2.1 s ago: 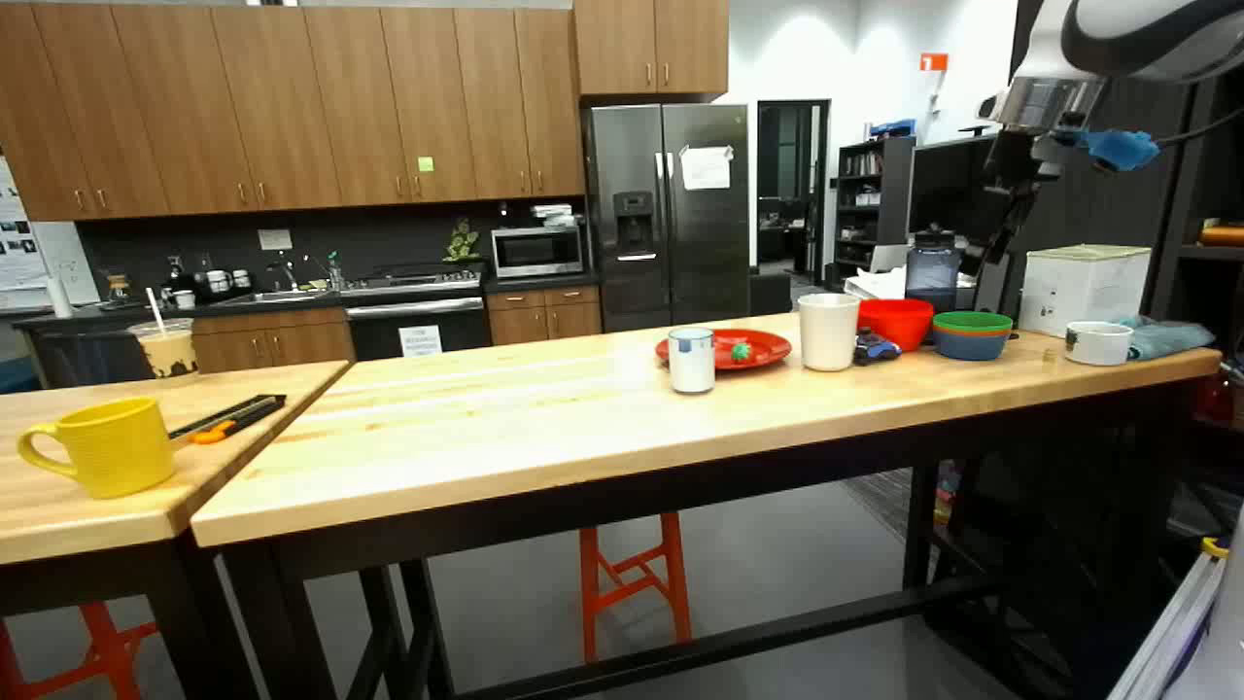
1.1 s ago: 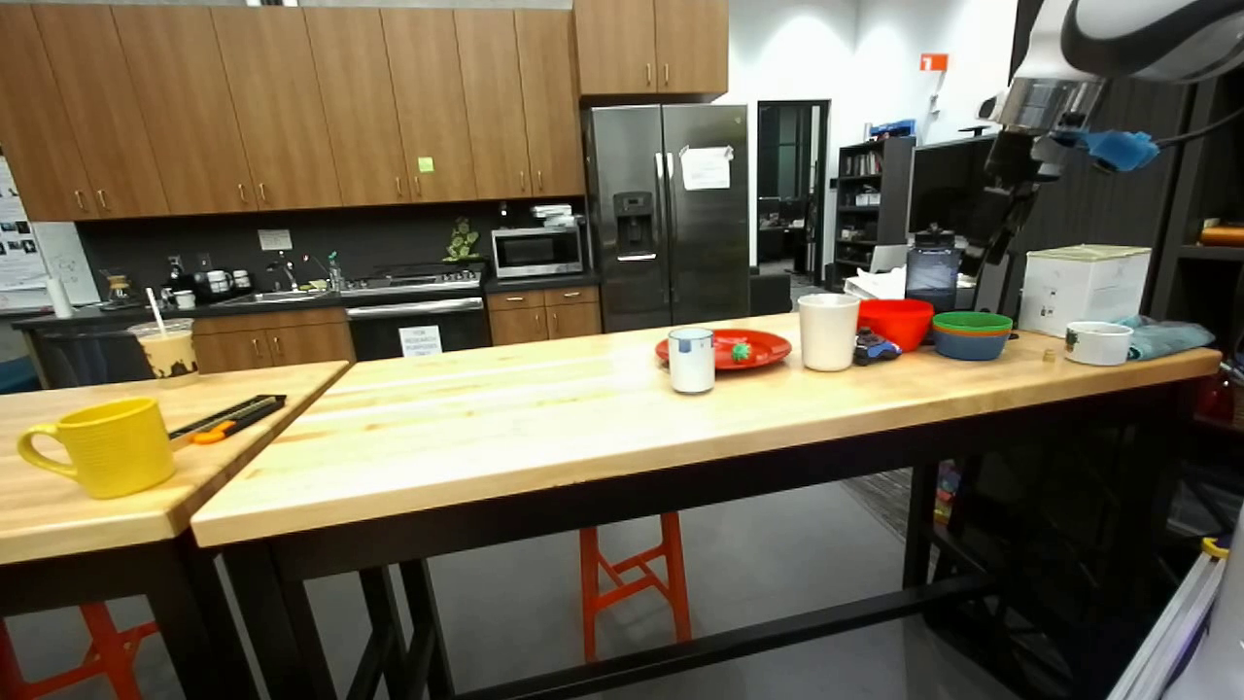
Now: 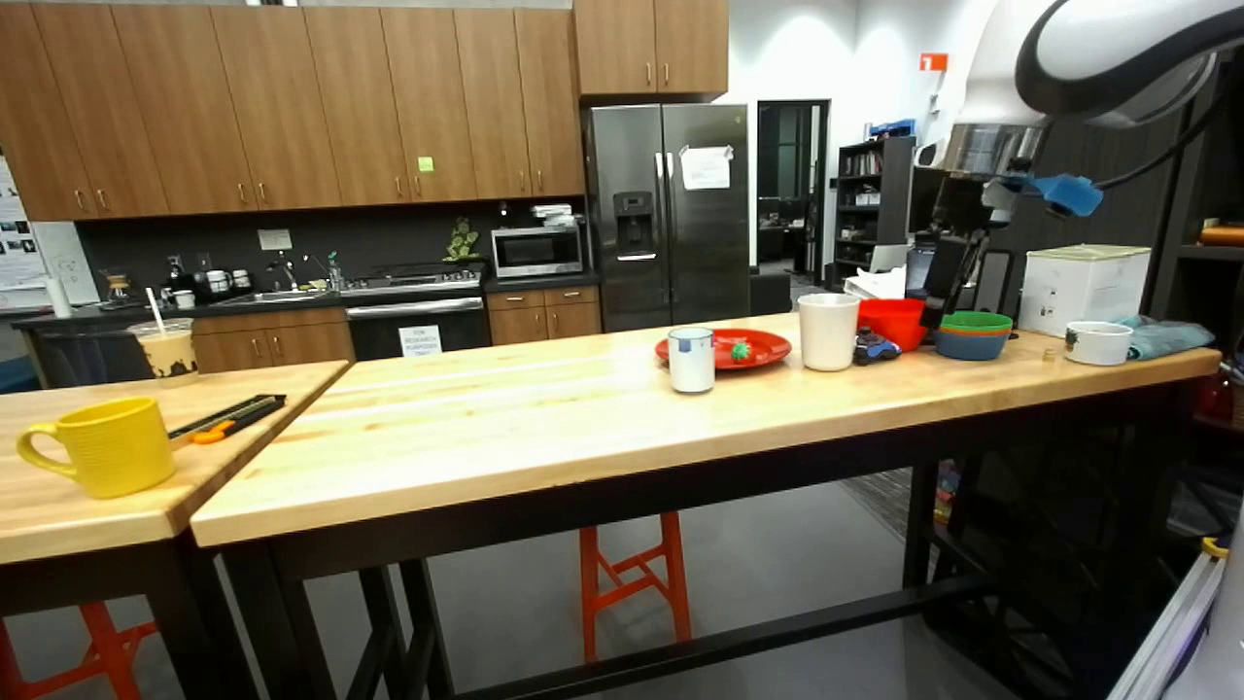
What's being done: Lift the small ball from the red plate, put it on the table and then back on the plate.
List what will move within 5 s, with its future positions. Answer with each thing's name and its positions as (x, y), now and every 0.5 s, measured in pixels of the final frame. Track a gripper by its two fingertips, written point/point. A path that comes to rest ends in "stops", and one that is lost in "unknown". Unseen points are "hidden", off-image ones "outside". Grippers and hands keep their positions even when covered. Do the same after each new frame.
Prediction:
gripper: (941, 315)/(928, 329) (864, 356)/(847, 373) (803, 365)/(780, 382) (798, 363)/(776, 380) (794, 359)/(774, 376) (756, 311)/(746, 328) (725, 307)/(720, 323) (741, 293)/(738, 308) (771, 328)/(770, 344) (785, 345)/(785, 360) (769, 344)/(770, 360)

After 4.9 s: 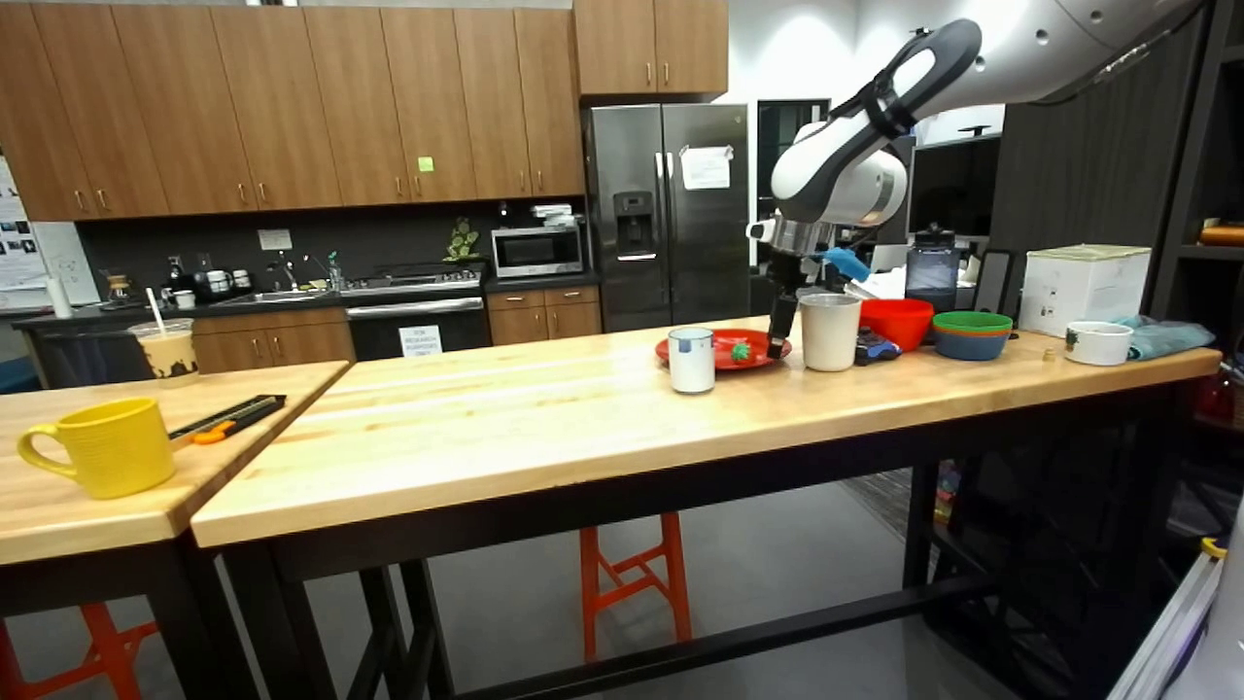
gripper: (773, 343)/(774, 359) (742, 354)/(746, 370) (734, 352)/(737, 368) (733, 356)/(737, 373) (736, 365)/(740, 386) (729, 353)/(731, 376) (722, 349)/(724, 371) (721, 350)/(723, 373) (716, 334)/(716, 356) (721, 321)/(721, 344) (736, 329)/(739, 353)

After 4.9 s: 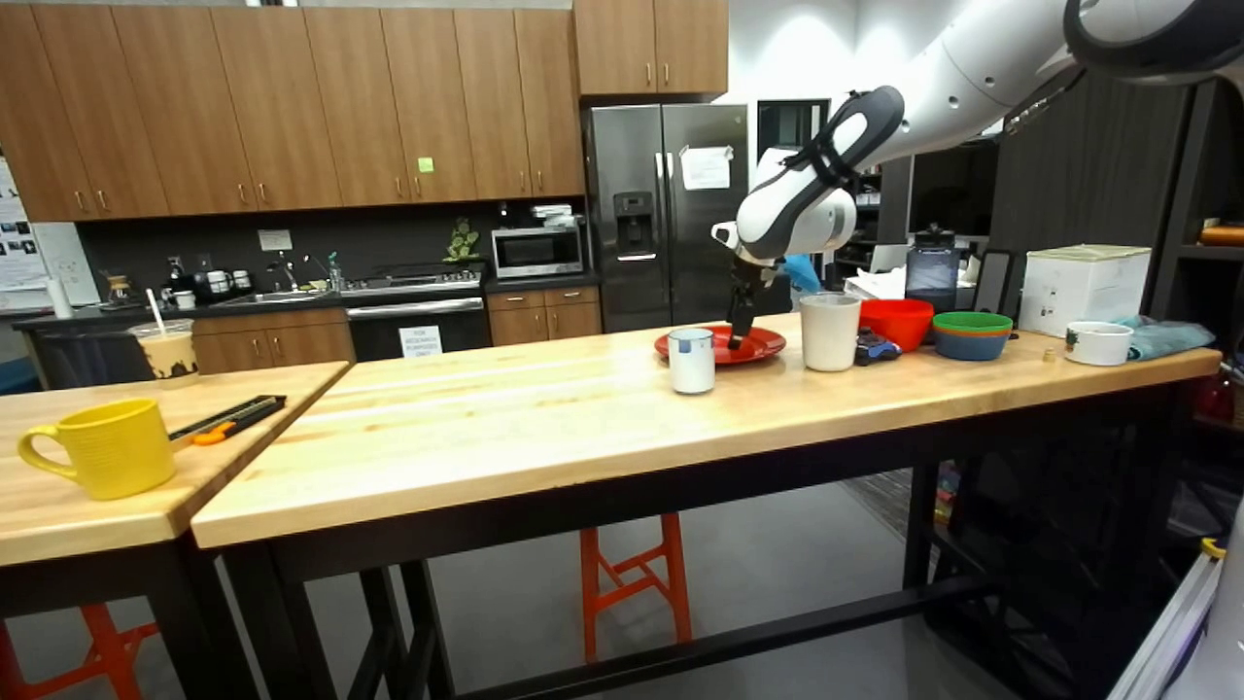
small red and green ball: (739, 348) (739, 348) (736, 348) (733, 348) (729, 346) (719, 326) (716, 289) (720, 261) (751, 264) (790, 283) (857, 329)
gripper: (731, 324)/(733, 348) (741, 332)/(745, 357) (740, 338)/(743, 355) (740, 341)/(742, 352) (737, 339)/(738, 350) (725, 322)/(725, 333) (720, 293)/(720, 304) (726, 250)/(725, 262) (755, 245)/(757, 255) (795, 272)/(800, 281) (863, 322)/(869, 331)

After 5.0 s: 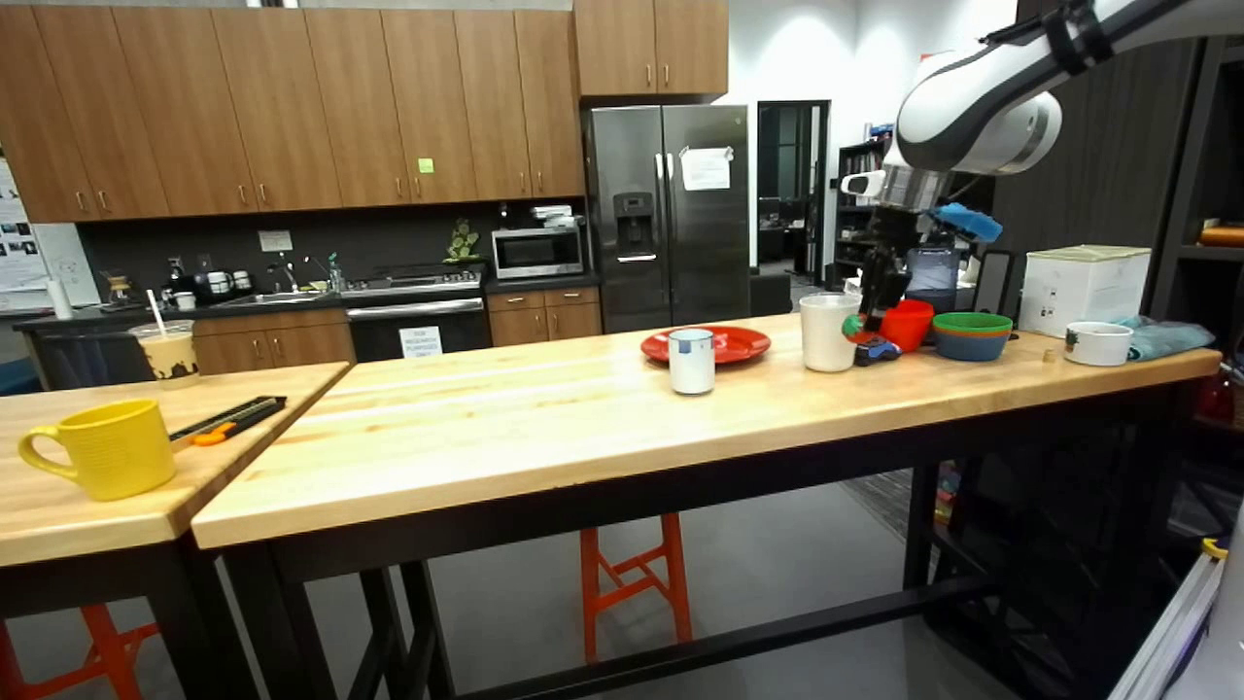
small red and green ball: (857, 329) (884, 325) (888, 358) (833, 379) (768, 383) stops
gripper: (863, 322)/(869, 331) (892, 316)/(899, 325) (895, 353)/(901, 364) (840, 373)/(842, 386) (779, 379)/(773, 391) (783, 385)/(772, 396) (794, 381)/(775, 401) stops

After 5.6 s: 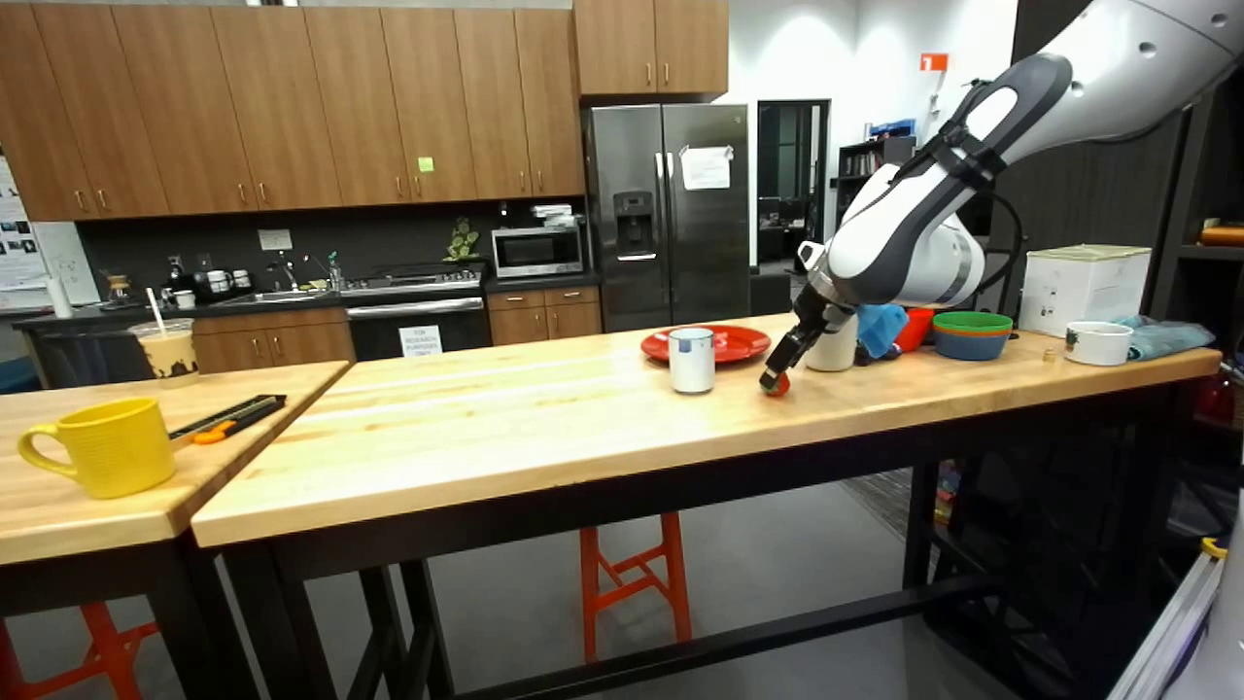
small red and green ball: (776, 383) (775, 383) (772, 383) (770, 377) (755, 359) (734, 349) (731, 341) (725, 333) (708, 322) stops
gripper: (786, 366)/(765, 386) (786, 371)/(766, 389) (771, 381)/(758, 391) (770, 374)/(758, 384) (757, 360)/(744, 371) (731, 343)/(720, 355) (730, 333)/(720, 347) (723, 321)/(713, 336) (707, 313)/(698, 329) (691, 310)/(682, 327) (697, 319)/(689, 335)

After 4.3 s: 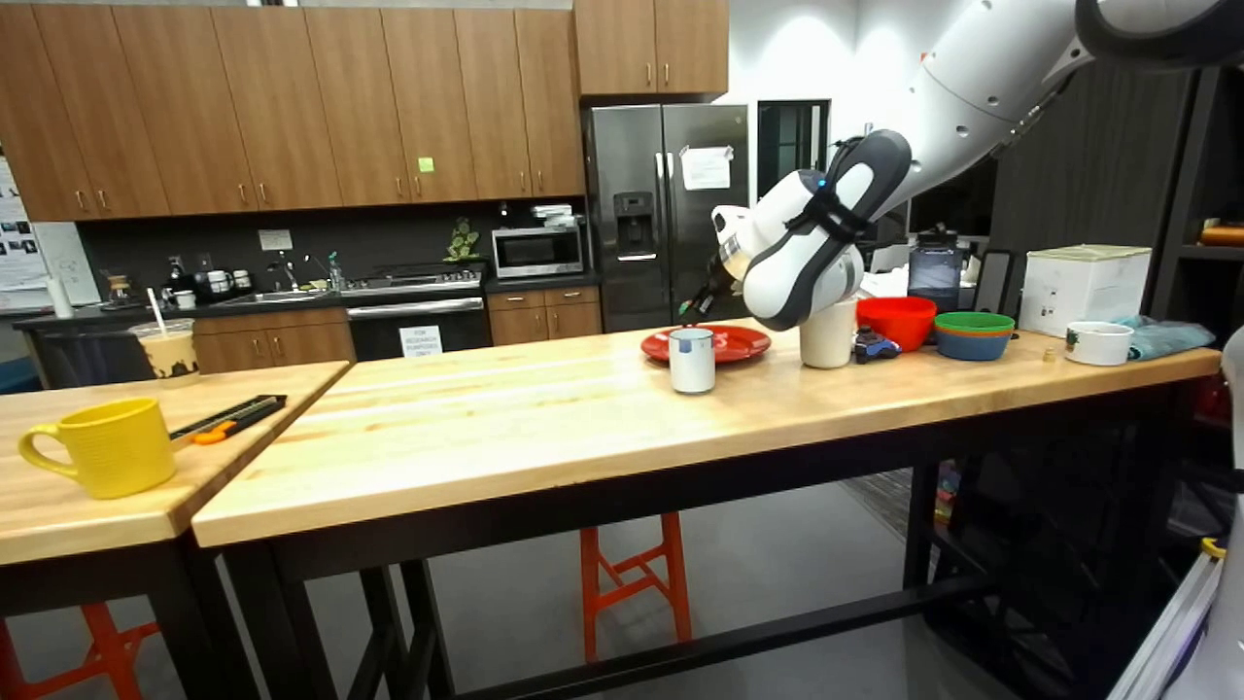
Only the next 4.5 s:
small red and green ball: (692, 311) (707, 328) (694, 292) (701, 304) (712, 323) (719, 339) stops
gripper: (691, 306)/(681, 322) (698, 328)/(690, 345) (693, 285)/(685, 300) (700, 301)/(693, 313) (713, 322)/(707, 333) (721, 336)/(715, 347) (722, 338)/(716, 348) (725, 328)/(715, 347) (717, 301)/(706, 320) (712, 248)/(699, 269)

